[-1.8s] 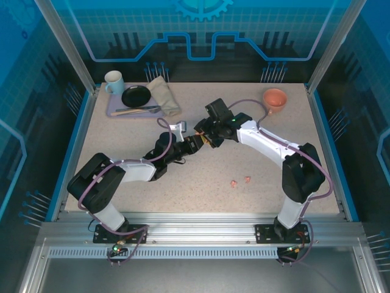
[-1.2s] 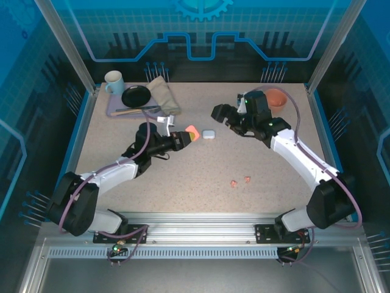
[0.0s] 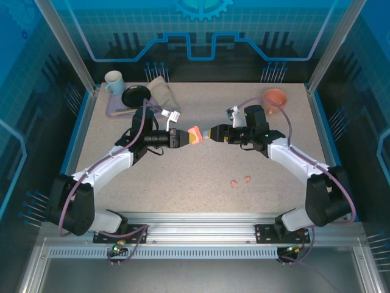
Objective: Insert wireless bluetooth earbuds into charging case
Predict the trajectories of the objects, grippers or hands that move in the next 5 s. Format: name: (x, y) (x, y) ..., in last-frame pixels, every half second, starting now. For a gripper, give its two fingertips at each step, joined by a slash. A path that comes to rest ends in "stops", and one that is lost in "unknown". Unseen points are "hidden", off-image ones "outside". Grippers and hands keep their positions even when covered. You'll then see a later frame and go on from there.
pink charging case: (195, 135) (195, 133) (195, 132) (196, 130) (199, 127) (202, 129) (201, 132) (200, 135) (199, 136) (197, 134) (195, 131)
robot's left gripper: (193, 136)/(195, 137) (194, 134)/(196, 135) (194, 133)/(196, 134) (195, 133)/(196, 134) (188, 120)/(193, 124) (191, 132)/(194, 133) (198, 141)/(200, 141) (198, 142)/(200, 142) (196, 142)/(198, 143) (196, 138)/(199, 141) (195, 130)/(199, 133)
robot's right gripper: (210, 131)/(220, 133) (204, 133)/(208, 134) (201, 132)/(205, 133) (201, 131)/(201, 131) (207, 126)/(207, 126) (211, 129)/(211, 129) (205, 135)/(205, 135) (205, 135)/(205, 135) (215, 124)/(226, 121) (226, 163)/(242, 165) (227, 176)/(241, 180)

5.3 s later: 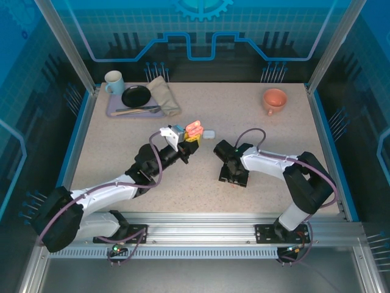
pink charging case: (194, 129) (197, 131) (198, 132) (199, 132) (200, 133) (202, 127) (210, 109) (210, 98) (210, 95) stops
robot's left gripper: (195, 130)/(199, 133) (198, 132)/(202, 136) (200, 133)/(203, 137) (201, 133)/(204, 137) (201, 134)/(204, 138) (202, 128)/(205, 132) (209, 109)/(213, 114) (210, 99)/(215, 103) stops
robot's right gripper: (228, 177)/(240, 181) (231, 178)/(240, 182) (232, 179)/(239, 181) (234, 179)/(238, 180) (235, 163)/(239, 165) (236, 114)/(240, 116) (232, 95)/(236, 97) (221, 95)/(224, 96) (219, 91)/(222, 92) (218, 92)/(220, 93) (215, 93)/(217, 94)

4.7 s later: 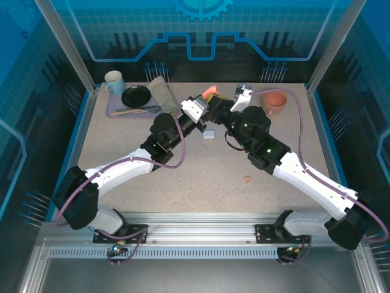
pink charging case: (210, 94) (210, 95) (210, 95) (209, 98) (202, 103) (200, 107) (199, 108) (199, 109) (199, 109) (201, 110) (202, 113)
pink earbud: hidden hidden hidden hidden (199, 109) (198, 111) (197, 113) (197, 113) (197, 113) (199, 115) (200, 117)
robot's left gripper: (210, 96)/(215, 100) (210, 96)/(214, 100) (210, 97)/(215, 101) (212, 99)/(216, 103) (202, 105)/(206, 109) (199, 108)/(203, 112) (199, 110)/(203, 113) stops
robot's right gripper: (215, 93)/(217, 93) (215, 94)/(217, 95) (213, 91)/(218, 93) (216, 86)/(226, 92) (249, 121)/(263, 130) (251, 169)/(265, 175) (246, 173)/(257, 177) (246, 174)/(254, 177) (246, 174)/(252, 176) (248, 176)/(253, 178) (246, 151)/(250, 152)

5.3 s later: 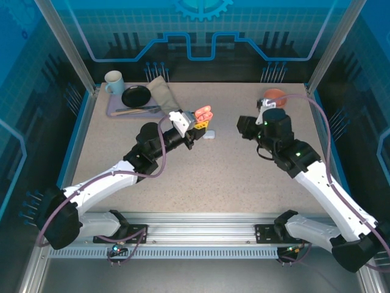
pink charging case: (204, 114) (210, 107) (214, 104) (214, 104) (213, 104) (213, 104) (213, 103) (214, 104) (215, 108) (216, 112) (216, 118)
pink earbud: (201, 118) (206, 111) (211, 108) (211, 107) (210, 107) (210, 107) (210, 106) (210, 107) (211, 111) (213, 115) hidden
robot's left gripper: (203, 115)/(207, 119) (211, 106)/(214, 111) (215, 106)/(218, 110) (215, 105)/(218, 109) (215, 105)/(218, 109) (214, 105)/(217, 110) (214, 104)/(217, 109) (214, 103)/(217, 108) (213, 102)/(217, 107) (214, 111)/(217, 116) (216, 116)/(219, 120)
robot's right gripper: (244, 115)/(249, 116) (236, 85)/(241, 85) (229, 86)/(233, 85) (226, 91)/(230, 90) (225, 93)/(229, 93) (224, 95)/(227, 95) (222, 98)/(226, 97) (219, 98)/(229, 97) (230, 90)/(245, 90) (224, 77)/(240, 82) (218, 103)/(231, 106)

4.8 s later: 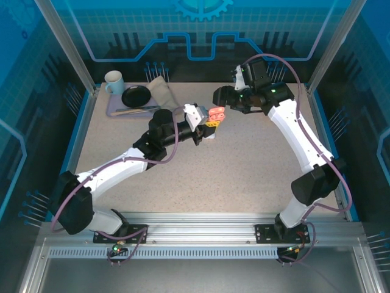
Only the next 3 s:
pink charging case: (216, 114) (215, 120) (213, 138) (211, 156) stops
robot's left gripper: (216, 115)/(219, 119) (213, 115)/(216, 118) (215, 142)/(218, 142) (210, 158)/(216, 156) (180, 151)/(198, 146) (132, 123)/(156, 126) (127, 141)/(148, 142)
robot's right gripper: (218, 97)/(231, 101) (229, 117)/(243, 121) (244, 141)/(258, 149) (247, 141)/(261, 148) (253, 136)/(272, 148) (269, 143)/(291, 148) (259, 139)/(281, 140)

